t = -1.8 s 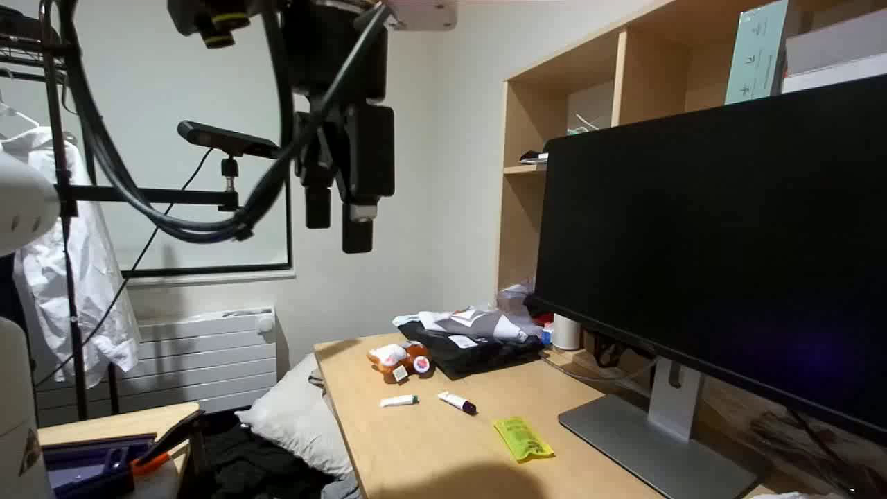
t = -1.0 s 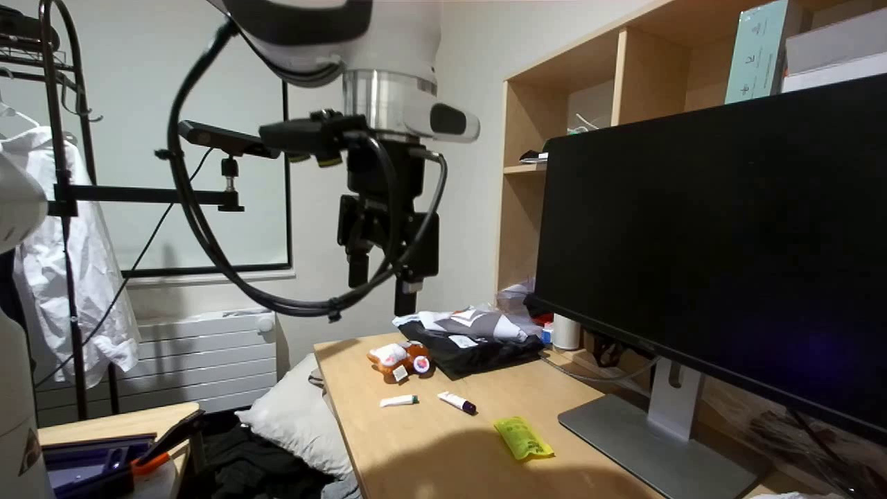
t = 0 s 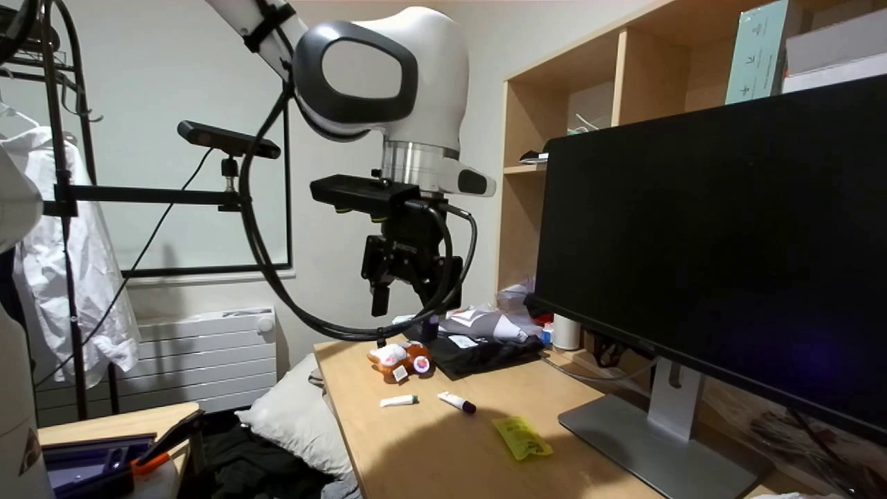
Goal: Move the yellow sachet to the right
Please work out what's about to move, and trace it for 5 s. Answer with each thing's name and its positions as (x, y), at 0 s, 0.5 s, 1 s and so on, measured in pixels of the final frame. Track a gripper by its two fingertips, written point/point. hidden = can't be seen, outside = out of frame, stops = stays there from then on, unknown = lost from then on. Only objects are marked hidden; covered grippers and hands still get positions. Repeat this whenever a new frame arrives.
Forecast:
gripper: (426, 340)/(381, 317) (471, 338)/(443, 312) (477, 341)/(451, 314) (497, 327)/(479, 300) (535, 380)/(529, 342) (553, 424)/(549, 379) (476, 470)/(490, 425) (411, 447)/(443, 408) (414, 441)/(448, 403) (462, 409)/(492, 369) (465, 418)/(497, 380)

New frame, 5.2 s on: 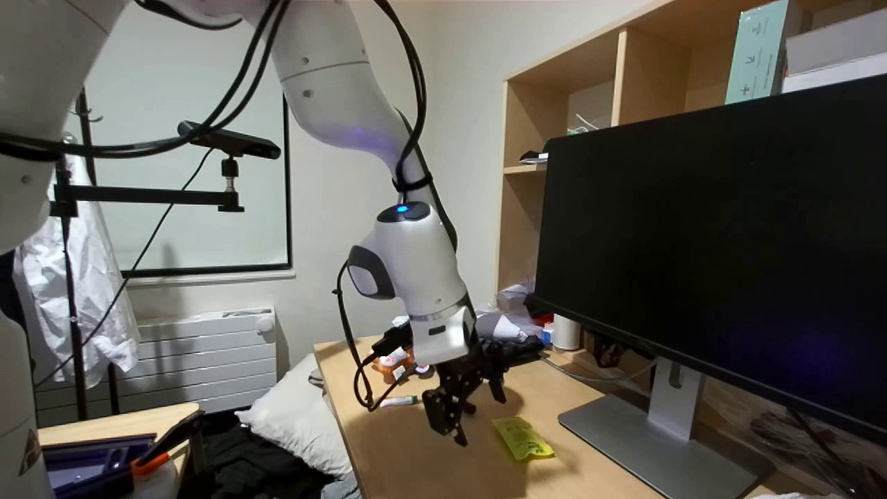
gripper: (464, 440)/(500, 402) (489, 422)/(526, 387) (480, 430)/(519, 398) (474, 435)/(515, 404) (473, 436)/(515, 406) (466, 430)/(509, 405) (482, 422)/(526, 402) (493, 402)/(539, 389) (519, 422)/(570, 413) (530, 472)/(591, 467) (481, 451)/(534, 446)

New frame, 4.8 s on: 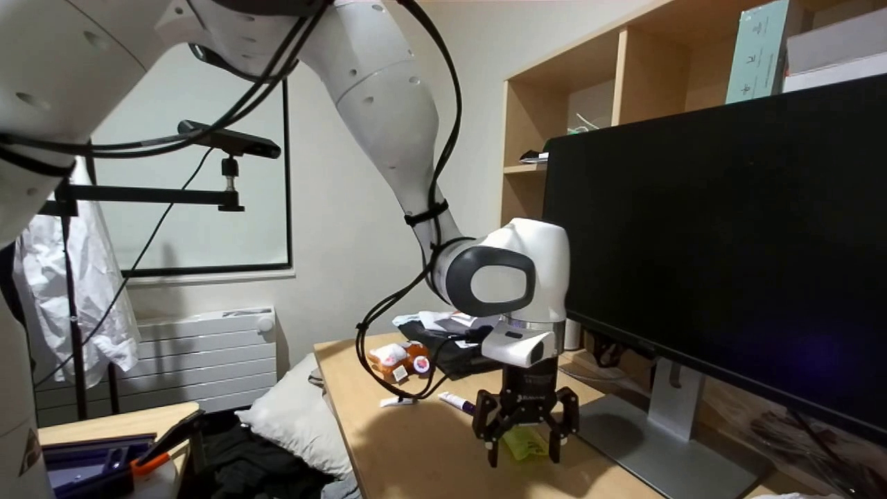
yellow sachet: (523, 438) (510, 430) (502, 426) (502, 426) (502, 426) (506, 427) (524, 417) (575, 396) (625, 436) hidden hidden
gripper: (496, 464)/(553, 461) (475, 438)/(524, 429) (478, 426)/(523, 412) (470, 427)/(511, 410) (471, 434)/(506, 414) (491, 441)/(514, 426) (510, 431)/(516, 427) (556, 400)/(563, 395) (621, 432)/(631, 427) outside outside

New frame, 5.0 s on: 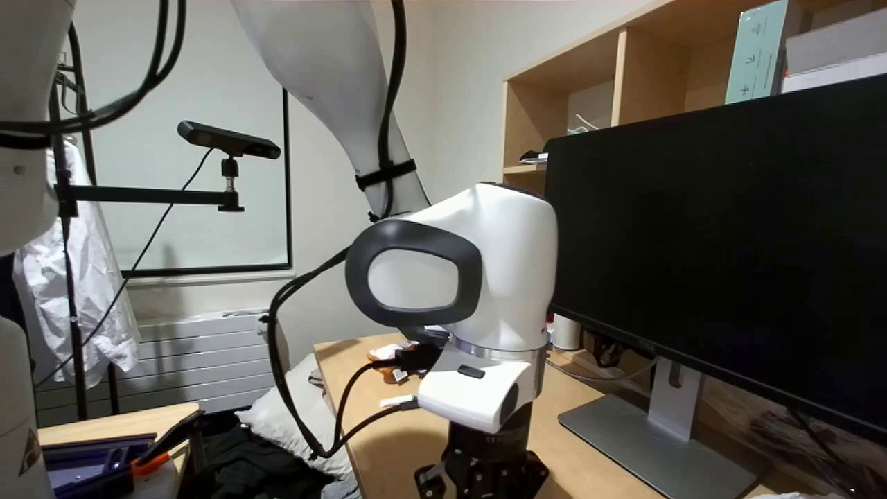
gripper: outside outside outside outside outside outside outside outside outside/(517, 479) (400, 394)/(451, 376) (393, 382)/(439, 367)

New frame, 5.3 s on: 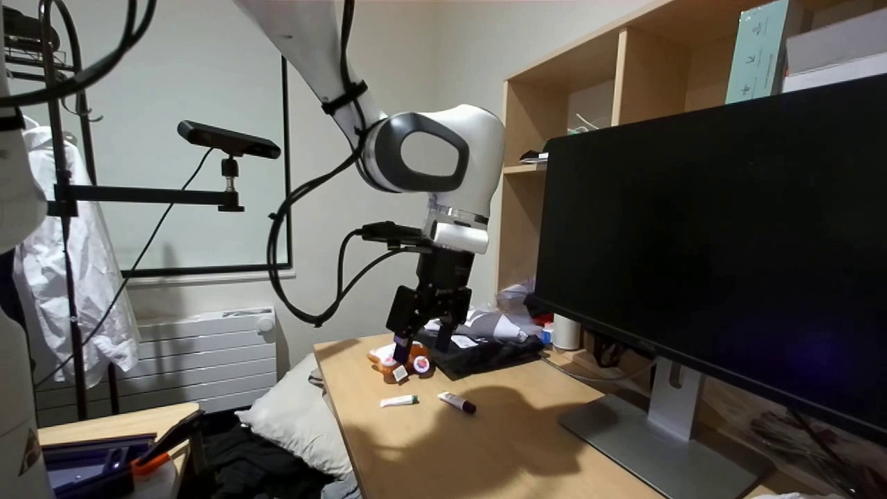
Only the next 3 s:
gripper: (401, 362)/(440, 352) (413, 360)/(446, 353) (430, 365)/(442, 354) (478, 367)/(460, 354) (466, 389)/(445, 368) (459, 394)/(442, 368) (467, 391)/(446, 362)

